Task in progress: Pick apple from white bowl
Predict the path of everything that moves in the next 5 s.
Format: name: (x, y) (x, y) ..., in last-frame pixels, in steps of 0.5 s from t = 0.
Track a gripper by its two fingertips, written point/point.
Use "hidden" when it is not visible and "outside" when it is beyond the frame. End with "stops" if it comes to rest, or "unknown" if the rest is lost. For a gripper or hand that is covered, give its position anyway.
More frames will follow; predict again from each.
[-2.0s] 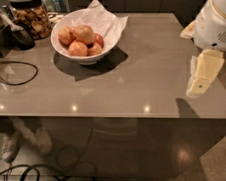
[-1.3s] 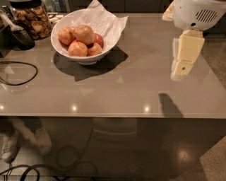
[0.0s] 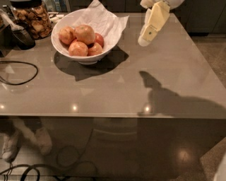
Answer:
robot gripper: (142, 43)/(142, 4) (137, 39)/(139, 1) (123, 35)/(126, 0) (112, 32)/(117, 0) (108, 31)/(113, 2) (100, 30)/(106, 4) (93, 30)/(101, 6) (89, 32)/(98, 8) (89, 32)/(97, 9) (89, 32)/(97, 11) (90, 32)/(98, 12)

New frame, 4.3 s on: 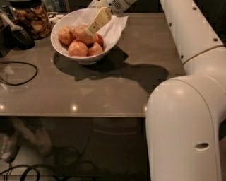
robot gripper: (88, 33)/(97, 10) (90, 32)/(98, 12) (91, 33)/(98, 13) (89, 34)/(94, 15) (87, 36)/(92, 18) (85, 38)/(90, 20) (84, 39)/(90, 21) (87, 38)/(91, 21) (85, 39)/(90, 22) (84, 40)/(89, 24) (83, 40)/(87, 26)

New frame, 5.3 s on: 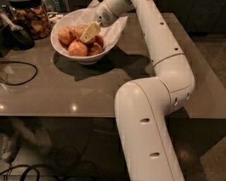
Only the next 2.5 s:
red-yellow apple: (85, 34) (84, 33) (82, 28) (74, 21) (67, 14) (62, 9)
robot gripper: (83, 40)/(86, 28) (82, 39)/(85, 26) (79, 33)/(83, 21) (72, 26)/(76, 14) (64, 19)/(69, 7) (59, 15)/(65, 2)

